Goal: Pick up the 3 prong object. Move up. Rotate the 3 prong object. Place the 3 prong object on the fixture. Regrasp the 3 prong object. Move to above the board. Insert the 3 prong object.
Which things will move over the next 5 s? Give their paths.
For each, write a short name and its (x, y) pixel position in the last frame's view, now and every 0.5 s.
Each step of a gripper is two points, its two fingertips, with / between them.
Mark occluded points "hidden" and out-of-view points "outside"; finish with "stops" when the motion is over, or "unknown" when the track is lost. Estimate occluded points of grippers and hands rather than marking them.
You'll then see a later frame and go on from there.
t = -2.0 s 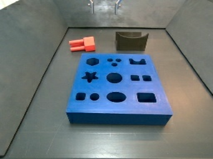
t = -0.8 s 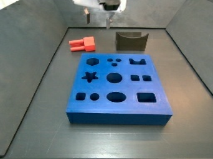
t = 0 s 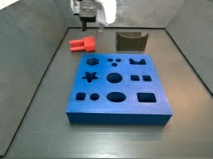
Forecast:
red three-prong object: (83, 44) (83, 44) (83, 44) (83, 44) (83, 44) (84, 45) (84, 45) (84, 42) (83, 34) (82, 26) (83, 23)
gripper: (99, 39)/(86, 32) (95, 45)/(87, 36) (90, 53)/(87, 43) (85, 55)/(85, 45) (88, 54)/(87, 44) (89, 51)/(88, 46) (89, 52)/(89, 47) (90, 50)/(89, 45) (89, 41)/(88, 37) (88, 33)/(87, 28) (88, 30)/(88, 26)

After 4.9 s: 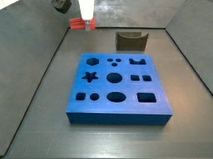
red three-prong object: (83, 23) (84, 23) (87, 23) (87, 23) (87, 23) (88, 24) (88, 30) (88, 36) stops
gripper: (89, 30)/(88, 26) (87, 30)/(90, 26) (86, 29)/(91, 26) (85, 29)/(92, 27) (84, 28)/(93, 27) (84, 28)/(93, 28) (84, 32)/(92, 32) (85, 40)/(93, 41) (80, 37)/(98, 37) (79, 26)/(98, 27) (77, 21)/(97, 20)

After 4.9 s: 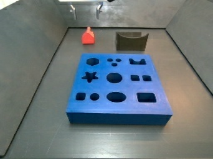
gripper: (78, 20)/(97, 19) (79, 24)/(96, 21) (80, 26)/(94, 20) (83, 27)/(91, 19) (86, 27)/(88, 19) (90, 27)/(85, 19) (93, 27)/(82, 19) (95, 26)/(80, 20) (97, 24)/(78, 21) (97, 24)/(78, 23) (97, 34)/(79, 32)

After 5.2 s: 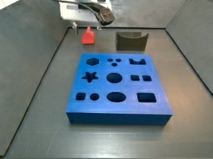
red three-prong object: (88, 36) (88, 36) (88, 36) (88, 36) (88, 36) (88, 36) (88, 36) (88, 36) (88, 36) (88, 34) (87, 24)
gripper: (97, 37)/(79, 35) (97, 42)/(80, 41) (97, 42)/(80, 41) (97, 42)/(80, 41) (97, 42)/(80, 41) (97, 42)/(80, 41) (97, 42)/(80, 41) (97, 42)/(80, 41) (97, 42)/(80, 41) (93, 40)/(85, 39) (92, 29)/(84, 29)

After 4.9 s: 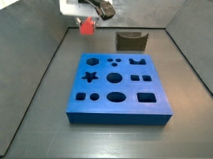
red three-prong object: (88, 27) (87, 16) (85, 7) (84, 1) hidden hidden (115, 0) (123, 1) (127, 4) (131, 8) (133, 14)
gripper: (92, 32)/(84, 31) (92, 22)/(84, 22) (91, 10)/(82, 10) outside outside outside outside (129, 4)/(119, 5) (137, 4)/(127, 5) (141, 7)/(130, 7) (138, 25)/(129, 24)

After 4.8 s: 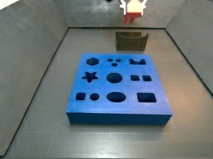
red three-prong object: (133, 10) (133, 19) (133, 27) (132, 34) stops
gripper: (139, 18)/(129, 17) (137, 34)/(128, 33) (137, 38)/(129, 37) (145, 31)/(125, 30) (148, 16)/(126, 14) (153, 2)/outside (153, 2)/outside (151, 2)/outside outside outside outside

